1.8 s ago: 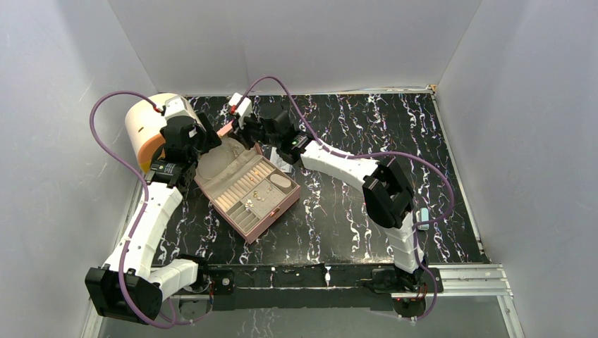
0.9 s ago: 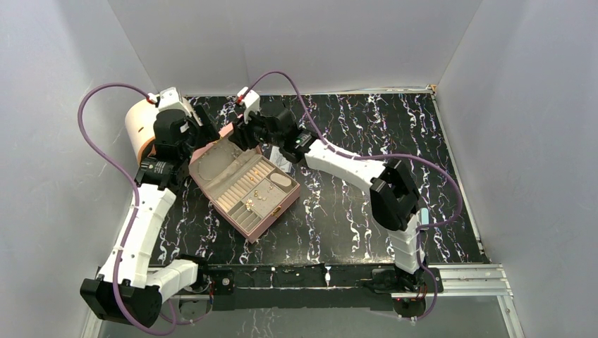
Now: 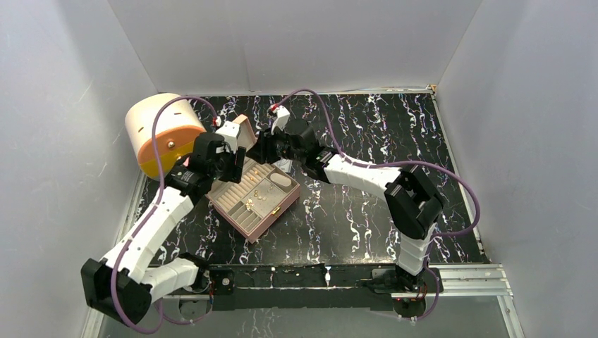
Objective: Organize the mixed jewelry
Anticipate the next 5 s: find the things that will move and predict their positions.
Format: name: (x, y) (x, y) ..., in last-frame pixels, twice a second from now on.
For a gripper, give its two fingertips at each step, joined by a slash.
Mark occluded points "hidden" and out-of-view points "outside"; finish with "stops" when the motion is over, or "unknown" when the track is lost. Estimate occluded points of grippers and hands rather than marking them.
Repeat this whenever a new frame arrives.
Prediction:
robot's left gripper: (223, 164)/(240, 169) (221, 168)/(233, 171) (222, 171)/(231, 173) (226, 172)/(229, 173) stops
robot's right gripper: (247, 153)/(253, 150) (251, 155)/(256, 153) (251, 161)/(256, 159) (245, 161)/(250, 159) (237, 164)/(243, 162) (238, 162)/(238, 162) (236, 159)/(236, 159) (233, 155)/(233, 155) (234, 156)/(236, 155) (236, 159)/(241, 157) (240, 154)/(247, 153)

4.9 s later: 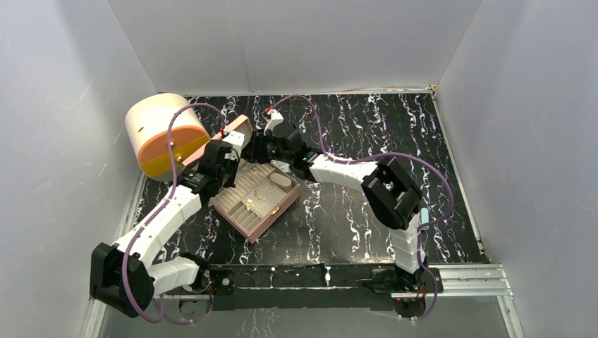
pink jewelry box: (242, 179) (242, 179) (242, 179) (242, 179) (242, 179) (242, 180) (245, 182) (249, 187) (254, 194) stops
robot's left gripper: (229, 174)/(230, 174) (224, 163)/(226, 163) (231, 164)/(238, 165) (232, 132)/(255, 136) (214, 122)/(239, 121) (224, 128)/(245, 129) (228, 133)/(240, 133) (233, 152)/(253, 153) (240, 164)/(259, 166) (237, 176)/(256, 175) (211, 196)/(233, 188)
robot's right gripper: (239, 154)/(246, 153) (243, 154)/(250, 154) (246, 156)/(254, 155) (270, 171)/(282, 169) (292, 183)/(307, 182) (288, 189)/(303, 190) (274, 168)/(284, 169) (263, 157)/(274, 158) (277, 164)/(288, 166) (292, 185)/(304, 187) (283, 190)/(297, 192)

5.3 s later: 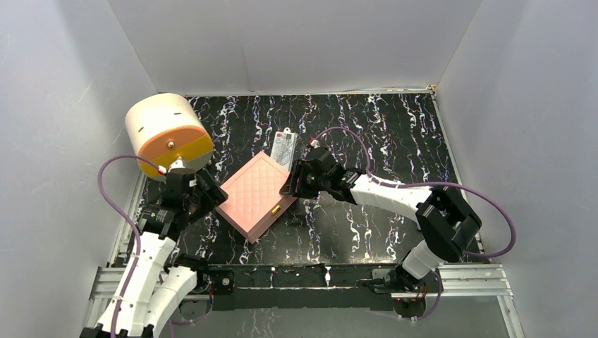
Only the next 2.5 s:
robot's left gripper: (206, 208)/(226, 194) (223, 219)/(235, 204) (224, 217)/(234, 202) (225, 216)/(235, 202) (208, 196)/(228, 181) (176, 147)/(204, 138)
robot's right gripper: (281, 191)/(293, 194) (282, 192)/(291, 195) (282, 193)/(290, 197) (281, 192)/(293, 196) (288, 180)/(308, 180) (372, 144)/(404, 145)

